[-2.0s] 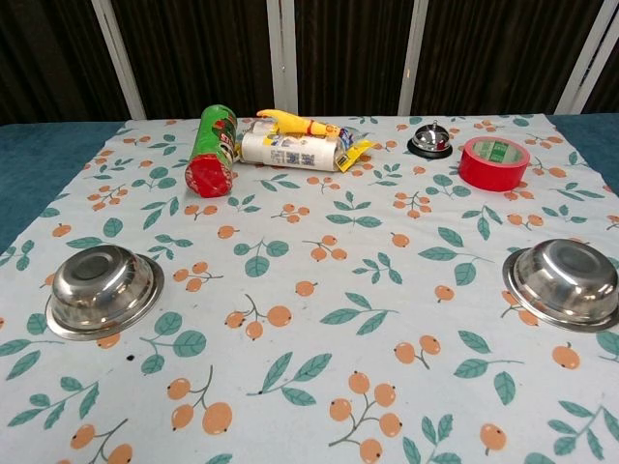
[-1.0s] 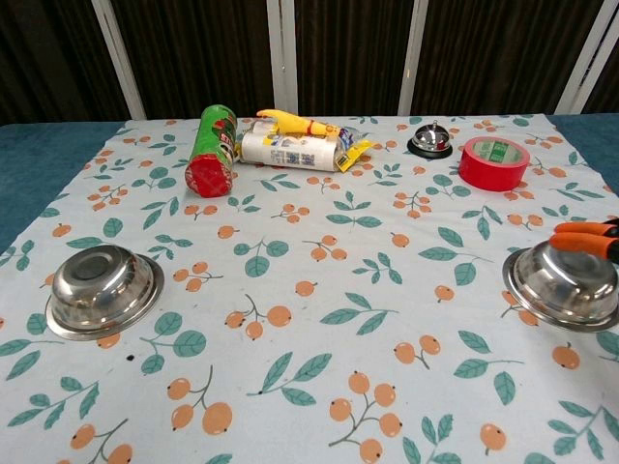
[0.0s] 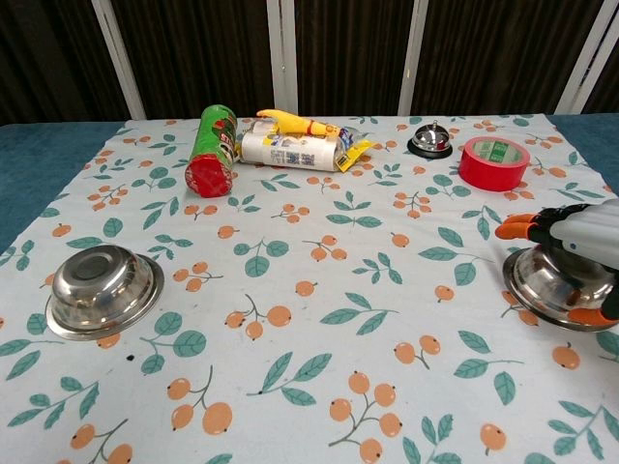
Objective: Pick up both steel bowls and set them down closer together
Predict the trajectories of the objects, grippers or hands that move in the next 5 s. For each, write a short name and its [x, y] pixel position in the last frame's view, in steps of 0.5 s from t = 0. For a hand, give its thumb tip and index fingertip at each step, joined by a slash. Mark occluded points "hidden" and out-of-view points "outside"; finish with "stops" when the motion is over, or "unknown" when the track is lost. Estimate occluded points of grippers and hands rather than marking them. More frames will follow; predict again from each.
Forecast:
steel bowl: [104, 292] [104, 292] [104, 292] [104, 292] [104, 292] [104, 292] [104, 292] [106, 291] [106, 288] [107, 283] [110, 211]
steel bowl: [565, 285] [565, 285] [563, 287] [561, 290] [563, 292] [565, 294] [574, 292] [577, 294] [580, 295] [579, 297] [558, 261]
left robot hand: outside outside outside outside outside [25, 302]/[95, 188] [62, 319]/[126, 218] [71, 328]/[134, 228] [67, 322]/[131, 236] [68, 316]/[131, 235] [76, 251]/[130, 153]
right robot hand: [569, 315]/[497, 232] [586, 317]/[513, 236] [590, 322]/[517, 241] [587, 324]/[515, 244] [589, 325]/[519, 248] [591, 325]/[521, 249] [601, 321]/[531, 246] [605, 323]/[534, 248] [607, 325]/[536, 250] [606, 326]/[535, 250] [584, 292]/[517, 213]

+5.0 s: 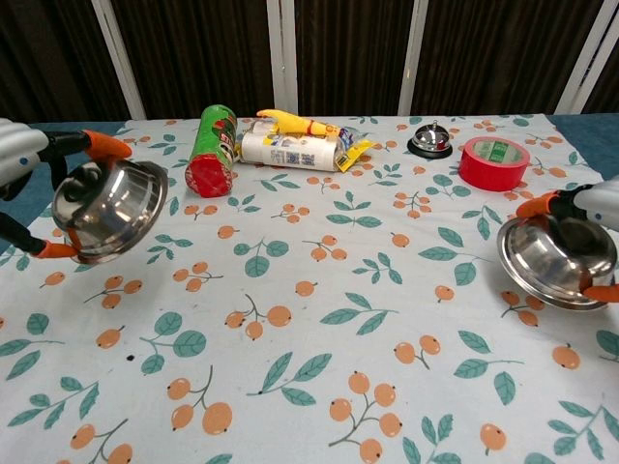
steel bowl: [110, 211] [107, 174] [149, 170] [208, 168] [232, 180] [246, 179] [243, 173] [247, 171] [247, 172] [227, 175] [196, 193]
steel bowl: [558, 261] [486, 217] [420, 179] [349, 176] [317, 181] [302, 172] [321, 169] [303, 176] [301, 180] [364, 173] [437, 211]
left robot hand: [76, 251]/[130, 153] [77, 220]/[125, 109] [120, 221]/[168, 99] [178, 223]/[227, 92] [199, 233]/[251, 104] [216, 232]/[269, 102] [210, 227]/[265, 95] [217, 227]/[276, 96] [217, 230]/[281, 97] [196, 230]/[264, 100] [162, 239]/[230, 126]
right robot hand: [584, 292]/[517, 213] [507, 249]/[461, 159] [432, 185]/[423, 129] [353, 160]/[368, 143] [317, 164]/[337, 147] [311, 161]/[334, 143] [335, 159]/[352, 144] [319, 170]/[341, 151] [319, 174]/[340, 153] [379, 177]/[387, 136] [452, 234]/[424, 164]

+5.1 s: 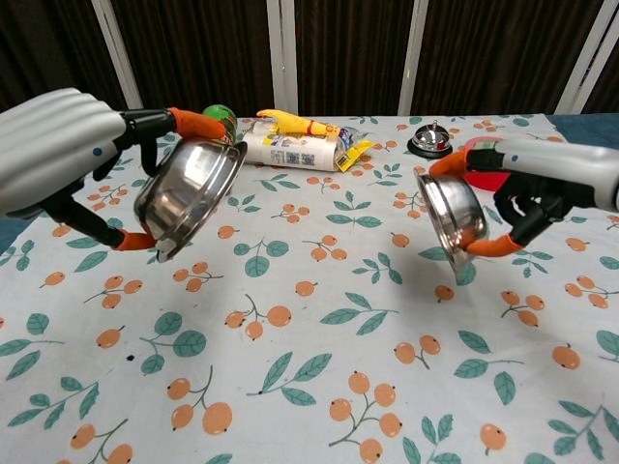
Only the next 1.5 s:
steel bowl: [190, 197] [175, 240] [156, 270] [159, 288]
steel bowl: [452, 219] [450, 298] [430, 300] [400, 305]
left robot hand: [155, 241]/[223, 131] [135, 276]/[209, 184] [112, 300]/[186, 219] [136, 318]/[194, 215]
right robot hand: [467, 247]/[431, 171] [476, 329]/[412, 252] [457, 329]/[394, 253] [458, 330]/[389, 229]

